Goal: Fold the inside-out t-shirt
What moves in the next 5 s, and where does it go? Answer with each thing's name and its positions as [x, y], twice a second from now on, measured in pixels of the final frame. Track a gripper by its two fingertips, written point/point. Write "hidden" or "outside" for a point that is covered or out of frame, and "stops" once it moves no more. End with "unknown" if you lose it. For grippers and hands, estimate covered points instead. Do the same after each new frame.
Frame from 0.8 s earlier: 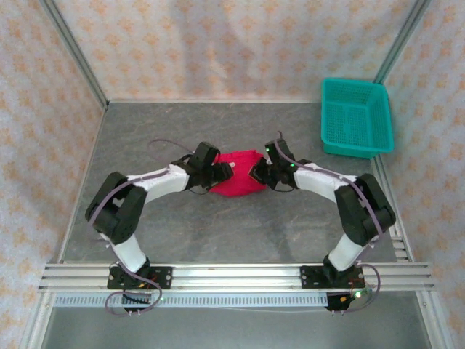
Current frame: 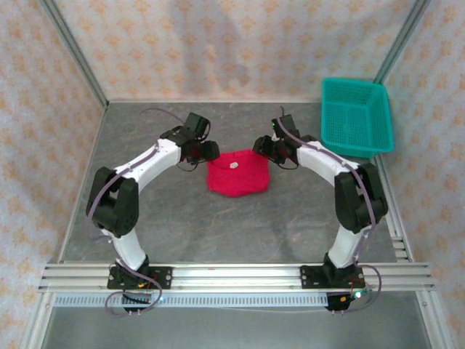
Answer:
red t-shirt: [238, 173] [239, 169] [240, 166] [239, 163] [238, 162] [236, 162] [214, 157] [185, 150] [180, 148] [176, 145] [175, 145]
robot's left gripper: [203, 157]/[215, 154] [211, 162]/[214, 161] [211, 157]/[211, 157] [209, 152]/[209, 151] [195, 146]/[212, 143] [247, 155]/[263, 150] [218, 163]/[234, 162] [180, 154]/[196, 154] [173, 139]/[197, 141] [160, 156]/[186, 159] [141, 170]/[167, 170]
robot's right gripper: [256, 150]/[266, 154] [259, 159]/[261, 160] [265, 148]/[265, 148] [258, 141]/[258, 141] [253, 135]/[265, 139] [295, 143]/[306, 151] [291, 144]/[301, 152] [289, 144]/[299, 152] [290, 137]/[304, 147] [313, 147]/[337, 155] [318, 161]/[342, 167]

